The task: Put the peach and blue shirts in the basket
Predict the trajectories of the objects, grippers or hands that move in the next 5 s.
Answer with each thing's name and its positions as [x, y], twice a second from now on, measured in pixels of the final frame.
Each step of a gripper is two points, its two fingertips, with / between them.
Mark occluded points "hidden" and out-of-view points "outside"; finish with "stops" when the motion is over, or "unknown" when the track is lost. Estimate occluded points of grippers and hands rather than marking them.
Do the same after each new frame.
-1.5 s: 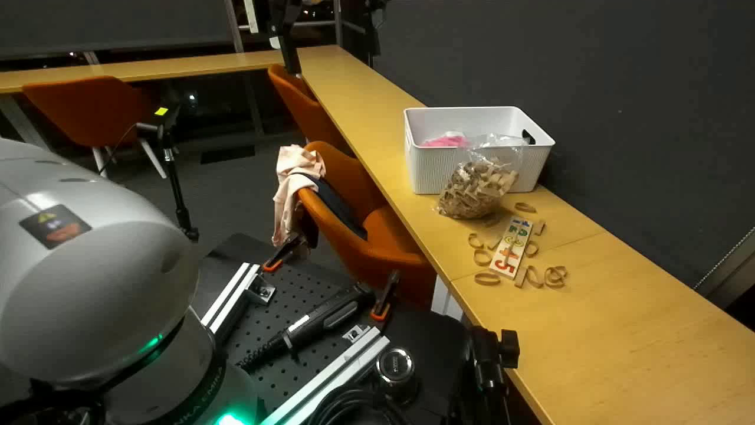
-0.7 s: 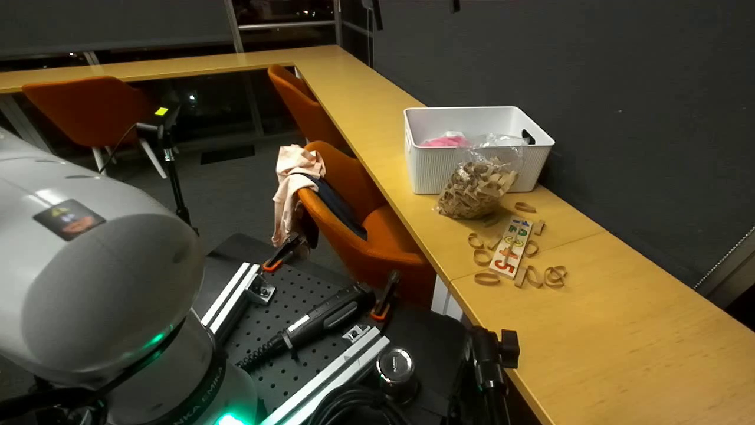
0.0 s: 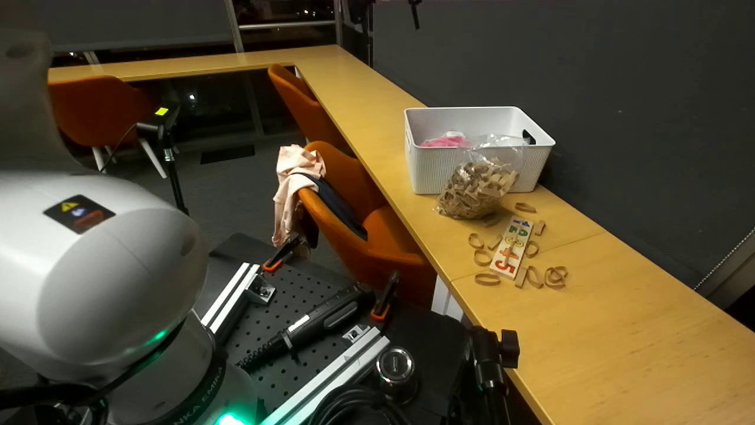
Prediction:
gripper: [419, 29]/[374, 44] [430, 26]/[388, 30] [426, 28]/[385, 30] [391, 74]/[357, 76] [342, 119]/[313, 120] [345, 143]/[318, 143] [324, 147]/[298, 142] [311, 147]/[287, 134] [314, 156]/[294, 141] [309, 175]/[293, 159] [304, 174]/[295, 163]

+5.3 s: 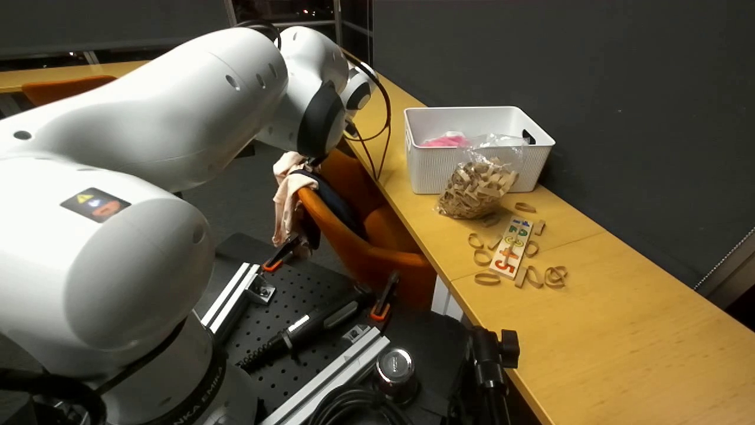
peach shirt: [294, 191] [297, 174] [301, 156] [318, 135] [352, 120] [391, 112] [414, 101] [430, 100] [442, 113] [446, 130] [442, 148]
dark blue shirt: [329, 208] [330, 195] [330, 183] [346, 165] [354, 160] [388, 159] [412, 155] [426, 156] [432, 164] [427, 173] [416, 184]
gripper: [301, 169]/[296, 163] [304, 155]/[303, 152] [333, 130]/[331, 127] [356, 102]/[355, 99] [386, 79]/[385, 77] [430, 66]/[428, 63] [460, 33]/[460, 30] [489, 19]/[488, 16] [498, 23]/[497, 21] [507, 49]/[505, 47] [485, 98]/[484, 96]

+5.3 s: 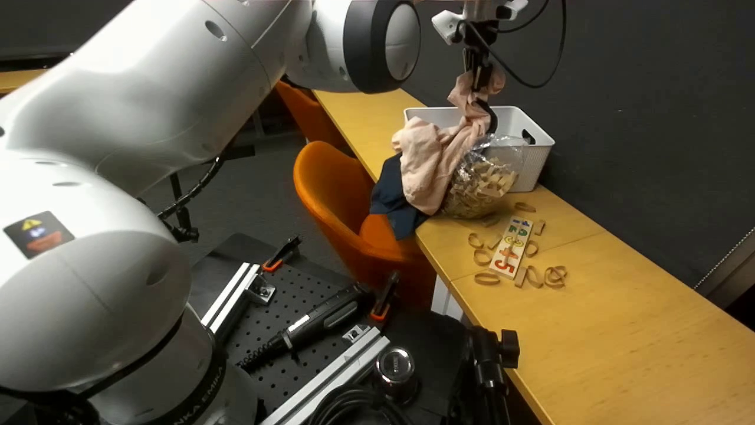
peach shirt: [440, 149] [439, 149] [435, 156] [432, 161] stops
gripper: [476, 95]/[475, 93] [464, 103]/[462, 102] [456, 123]/[450, 117] [437, 114]/[424, 105] [416, 128]/[405, 119] [400, 120]/[394, 113] [397, 122]/[390, 113] [400, 117]/[396, 110] [420, 136]/[419, 132] [404, 141]/[407, 138] [404, 163]/[405, 162]

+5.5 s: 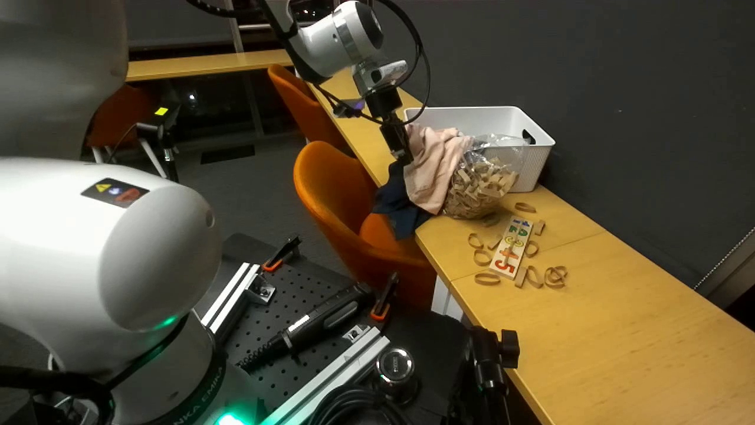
peach shirt: [432, 163] [432, 163] [432, 163] [434, 163] [434, 163] [434, 162] [435, 155] [456, 124] [474, 98] [470, 109] [466, 119]
dark blue shirt: [409, 191] [409, 191] [410, 192] [410, 192] [410, 192] [410, 191] [411, 186] [419, 172] [427, 161] [428, 166] [428, 171]
gripper: [409, 164]/[412, 161] [421, 158]/[418, 155] [408, 150]/[400, 147] [424, 159]/[413, 155] [422, 160]/[413, 157] [418, 159]/[417, 159] [417, 145]/[416, 145] [447, 94]/[446, 94] [492, 56]/[491, 56] [510, 41]/[509, 41] [475, 84]/[474, 84]

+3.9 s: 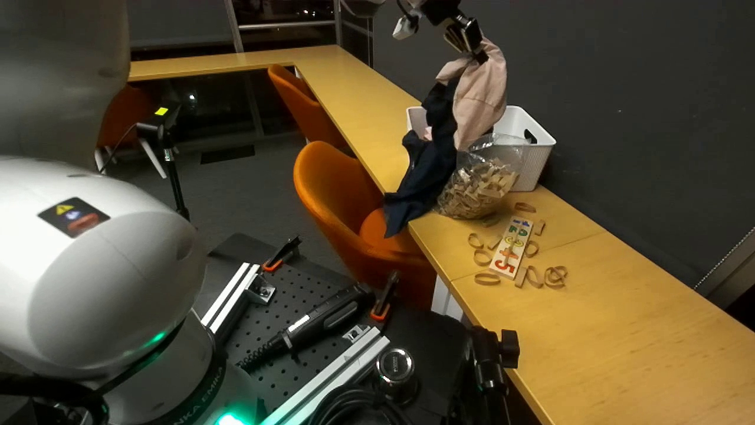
peach shirt: [474, 97] [470, 107] [467, 118] [463, 127] stops
dark blue shirt: [427, 161] [427, 166] [428, 171] stops
gripper: [487, 60]/[485, 60] [510, 39]/[509, 39] [482, 82]/[481, 81] [440, 84]/[434, 82] [414, 88]/[408, 87] [380, 117]/[382, 115] [402, 149]/[401, 144] [412, 147]/[407, 143] [415, 143]/[408, 137] [414, 142]/[406, 135] [418, 143]/[412, 138]

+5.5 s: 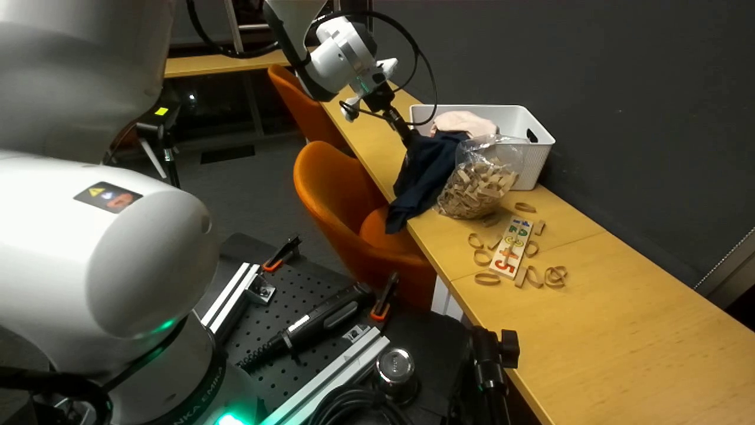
dark blue shirt: [426, 174] [420, 168] [414, 131] [432, 113] [449, 95] [464, 82] [466, 101] [464, 115] [463, 120] [463, 125] [462, 129]
gripper: [411, 141]/[410, 140] [403, 129]/[402, 129] [421, 81]/[420, 80] [469, 15]/[469, 15] outside outside [475, 37]/[475, 37] [448, 67]/[447, 64] [429, 72]/[429, 65] [399, 87]/[404, 81] [386, 116]/[398, 108]

